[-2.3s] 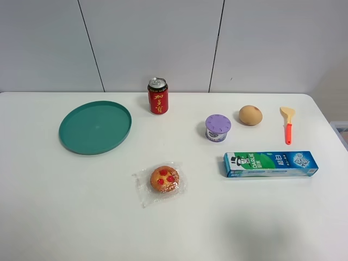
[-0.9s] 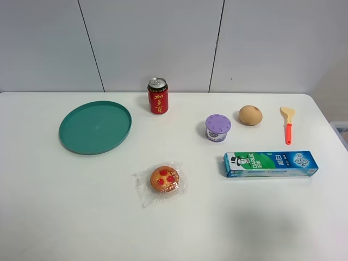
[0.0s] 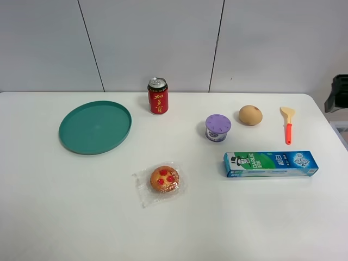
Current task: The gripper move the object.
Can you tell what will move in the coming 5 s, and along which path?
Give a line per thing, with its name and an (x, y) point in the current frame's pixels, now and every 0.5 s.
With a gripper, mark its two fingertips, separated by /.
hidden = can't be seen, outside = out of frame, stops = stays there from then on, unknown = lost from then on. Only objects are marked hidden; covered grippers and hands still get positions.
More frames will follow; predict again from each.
yellow spatula with orange handle: (288, 125) (288, 125) (288, 125) (288, 125) (288, 125) (287, 124) (289, 121) (297, 113) (317, 92) (273, 95) (207, 107)
black robot gripper: (326, 112)/(347, 118) (311, 107)/(347, 113) (288, 106)/(326, 113) (281, 110)/(316, 117) (274, 114)/(305, 121) (278, 117)/(296, 121) (286, 117)/(293, 118) (295, 109)/(301, 110) (311, 88)/(318, 88) (263, 95)/(269, 92) (193, 111)/(199, 107)

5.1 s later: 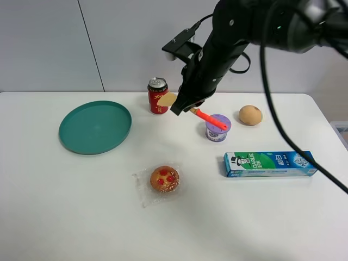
yellow spatula with orange handle: (191, 110) (179, 133) (174, 143) (172, 145) stops
black robot gripper: (177, 115)/(182, 110) (164, 140)/(169, 135) (158, 150)/(164, 145) (158, 152)/(171, 141) (157, 142)/(185, 121) (175, 126)/(210, 105) (236, 94)/(280, 76) (297, 66)/(347, 50) outside outside outside

